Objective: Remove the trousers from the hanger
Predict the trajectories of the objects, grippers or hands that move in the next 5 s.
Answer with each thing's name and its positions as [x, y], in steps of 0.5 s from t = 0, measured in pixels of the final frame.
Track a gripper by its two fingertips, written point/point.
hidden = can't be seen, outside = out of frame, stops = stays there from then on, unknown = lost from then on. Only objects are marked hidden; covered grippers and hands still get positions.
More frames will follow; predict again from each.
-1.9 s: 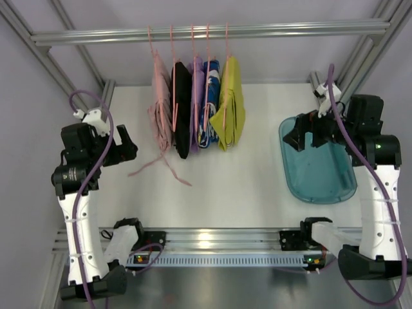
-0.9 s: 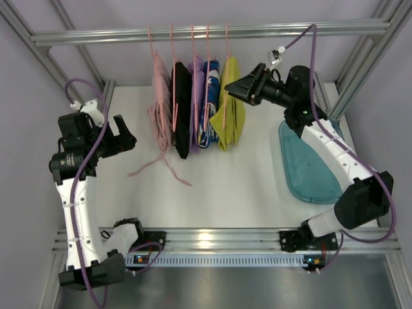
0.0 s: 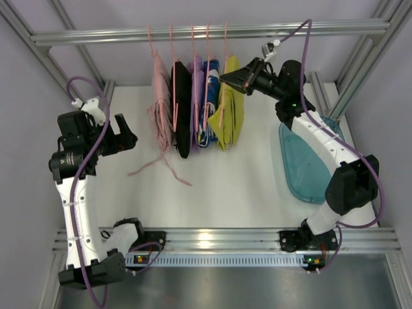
yellow-green trousers: [229, 106] [230, 101] [236, 100] [241, 108] [246, 110] [248, 109] [250, 108] [256, 107] [261, 102] [260, 99] [263, 99]
pink hanger: [224, 78] [227, 72] [247, 91] [257, 102] [259, 104] [261, 103] [262, 100] [263, 106] [264, 103] [267, 98] [267, 97]
robot's left gripper: [111, 143]/[135, 139] [113, 137]/[137, 133] [122, 109]/[143, 110] [181, 74]/[193, 83] [250, 101]/[254, 114] [265, 113]/[270, 120] [276, 121]/[276, 121] [274, 130]/[274, 130] [275, 125]/[275, 125] [278, 122]/[278, 122] [278, 121]/[278, 121]
robot's right gripper: [218, 77]/[218, 77] [222, 72]/[222, 72] [242, 91]/[242, 91] [251, 102]/[251, 102] [255, 105]/[255, 105] [256, 102]/[256, 102] [257, 98]/[257, 98] [277, 96]/[283, 93] [275, 134]/[292, 121] [254, 143]/[269, 121] [254, 132]/[273, 111]

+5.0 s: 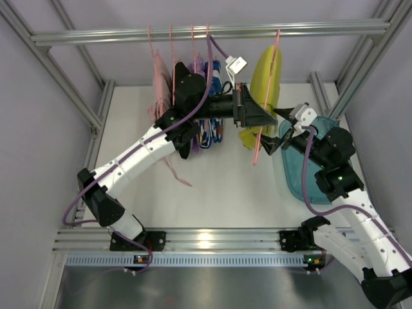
yellow-green trousers: [263, 98] [264, 99] [261, 102] [260, 99] [262, 96] [260, 99] [263, 97] [271, 100] [286, 106] [314, 111] [337, 114]
pink hanger: [267, 97] [267, 98] [267, 101] [266, 101] [265, 101] [264, 103] [263, 103] [265, 103] [268, 106] [277, 112] [284, 116]
robot's left gripper: [278, 121]/[278, 121] [277, 121]/[278, 121] [277, 125]/[277, 125] [276, 124]/[277, 124] [276, 124]/[276, 124] [275, 127]/[275, 127] [274, 127]/[275, 127] [272, 130]/[272, 131] [272, 138]/[272, 138] [274, 142]/[274, 142] [275, 145]/[275, 145]
robot's right gripper: [254, 132]/[273, 111] [257, 135]/[276, 114] [258, 137]/[276, 114] [257, 130]/[276, 109] [264, 123]/[282, 101] [265, 123]/[276, 104] [270, 111]/[270, 111] [285, 101]/[285, 101] [307, 89]/[307, 89] [346, 77]/[346, 77] [386, 73]/[386, 73]

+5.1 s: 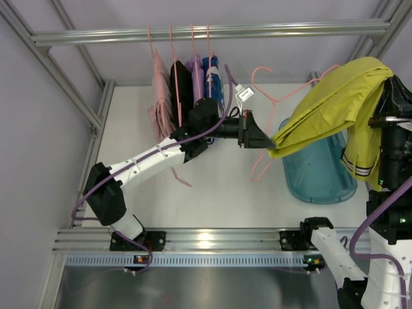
yellow-green trousers: [341, 115] [352, 120] [345, 115] [340, 108] [325, 168] [313, 180] [313, 180] [310, 178] [307, 179] [308, 178] [309, 174]
pink hanger: [285, 117] [290, 129] [293, 132] [300, 132] [303, 144] [298, 147] [300, 141] [299, 137] [299, 136] [299, 134] [300, 131]
teal plastic bin: [317, 160] [317, 160] [317, 160] [317, 160] [317, 160] [315, 158] [315, 155] [314, 155] [312, 154] [311, 154] [310, 151]
robot's left gripper: [276, 145]/[276, 145] [280, 151]/[281, 151] [283, 152]/[283, 152] [292, 150]/[292, 150] [290, 166]/[290, 166] [288, 162]/[288, 162] [290, 155]/[290, 155] [291, 151]/[292, 151] [291, 150]/[292, 150] stops
robot's right gripper: [393, 75]/[393, 75] [398, 71]/[398, 71] [378, 57]/[378, 57] [373, 52]/[373, 52] [385, 41]/[385, 41] [350, 77]/[363, 72] [300, 125]/[323, 116] [289, 152]/[312, 143] [287, 158]/[309, 148] [292, 157]/[299, 153] [299, 146]/[299, 146]

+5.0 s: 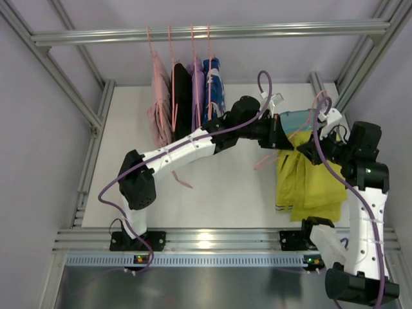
yellow-green trousers: [310, 175] [292, 157] [320, 150] [315, 144] [291, 154] [290, 154] [290, 154] [293, 141] [291, 150] stops
pink hanger: [301, 132] [295, 125] [292, 129] [286, 128] [270, 116] [273, 112] [275, 110] [275, 93] [250, 81] [232, 87] [236, 74]
teal plastic bin: [311, 152] [294, 143] [293, 142] [293, 142] [288, 141] [287, 141] [287, 140] [287, 131] stops
robot's left gripper: [293, 148]/[293, 148] [289, 139]/[289, 139] [287, 142]/[287, 142] [278, 141]/[278, 142] [263, 125]/[263, 125] [263, 120]/[263, 121] [267, 119]/[267, 120] [266, 103]/[266, 103] [244, 91]/[244, 91] [228, 100]/[228, 101] [238, 84]/[238, 84]
robot's right gripper: [298, 148]/[298, 148] [316, 122]/[316, 122] [353, 95]/[353, 95] [381, 49]/[381, 49] [334, 79]/[337, 79] [291, 131]/[312, 118] [286, 154]/[300, 141] [300, 136]/[300, 136] [295, 135]/[300, 133] [299, 101]/[323, 96] [304, 102]/[328, 97]

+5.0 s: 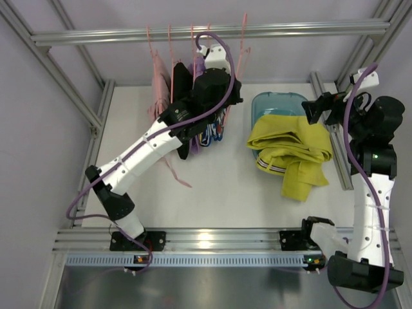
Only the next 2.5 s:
pink hanger: [236, 74] [240, 76] [244, 72] [251, 76] stops
robot's left gripper: [238, 84]/[238, 84] [241, 89]/[242, 89] [245, 84]/[245, 84] [229, 94]/[253, 98] [185, 74]/[211, 91] [104, 115]/[135, 119]
robot's right gripper: [304, 102]/[328, 97] [304, 106]/[329, 102] [303, 111]/[329, 106] [303, 111]/[328, 106] [301, 112]/[325, 106] [292, 132]/[313, 125]

